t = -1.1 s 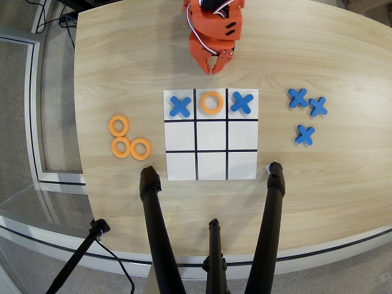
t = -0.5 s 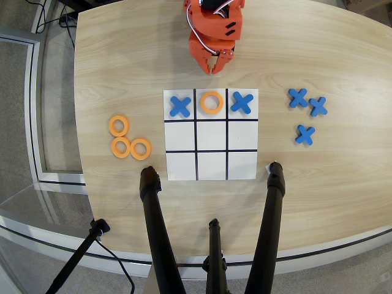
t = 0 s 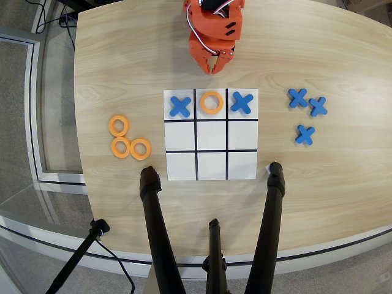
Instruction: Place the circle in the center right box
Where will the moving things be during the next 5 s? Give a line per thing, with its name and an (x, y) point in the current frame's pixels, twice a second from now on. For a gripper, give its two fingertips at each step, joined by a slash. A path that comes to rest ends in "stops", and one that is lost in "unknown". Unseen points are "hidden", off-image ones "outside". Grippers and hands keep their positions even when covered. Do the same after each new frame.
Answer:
gripper: (209, 70)/(210, 70) (211, 70)/(211, 70) (198, 82)/(200, 82) (172, 128)/(189, 135) (145, 151)/(160, 160) (143, 151)/(156, 160) (142, 149)/(155, 159) (146, 149)/(155, 157) (154, 149)/(157, 151) (163, 146)/(164, 147) (188, 163)/(191, 164)

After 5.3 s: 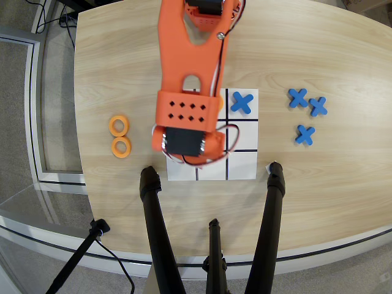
gripper: (190, 143)/(192, 144) (183, 130)/(185, 131) (189, 136)/(191, 137) (189, 141)/(191, 142) (187, 142)/(195, 146) (180, 151)/(189, 157) (187, 104)/(188, 105) (191, 76)/(191, 76) (187, 75)/(187, 75) (158, 43)/(158, 43) (151, 15)/(151, 15)

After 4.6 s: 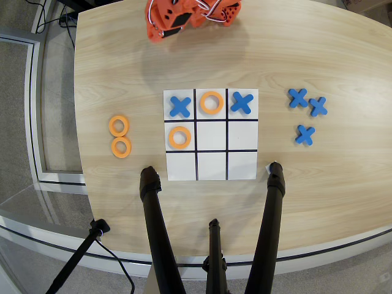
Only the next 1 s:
gripper: (154, 36)/(154, 36) (151, 13)/(151, 13) (152, 11)/(152, 11)

